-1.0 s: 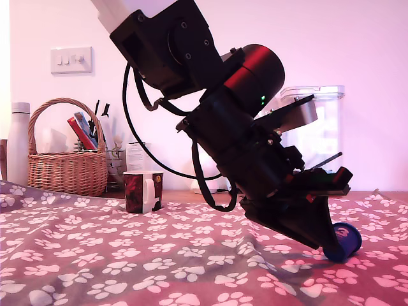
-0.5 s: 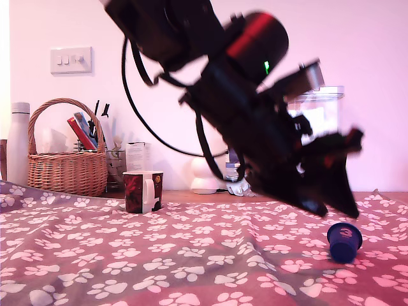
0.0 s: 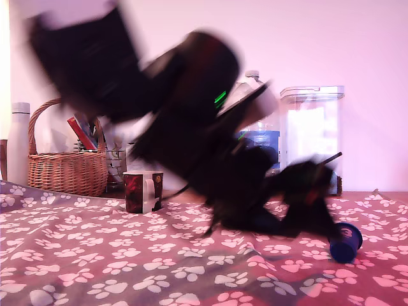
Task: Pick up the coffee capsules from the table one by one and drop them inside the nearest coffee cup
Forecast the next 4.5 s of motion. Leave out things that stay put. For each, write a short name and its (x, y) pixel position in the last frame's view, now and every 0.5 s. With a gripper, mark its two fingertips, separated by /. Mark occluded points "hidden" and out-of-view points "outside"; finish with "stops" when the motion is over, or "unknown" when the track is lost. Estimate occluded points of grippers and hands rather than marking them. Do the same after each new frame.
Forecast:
blue coffee capsule: (345, 242) (345, 242) (345, 242) (345, 242) (345, 243) (344, 236) (347, 200) (273, 133) (192, 118) (112, 117)
black robot gripper: (294, 237)/(340, 240) (303, 208)/(355, 205) (321, 196)/(372, 189) (325, 237)/(375, 234) (326, 252)/(368, 253) (329, 246)/(358, 248) (332, 209)/(360, 211) (261, 146)/(286, 143) (179, 129)/(203, 126) (99, 125)/(122, 124)

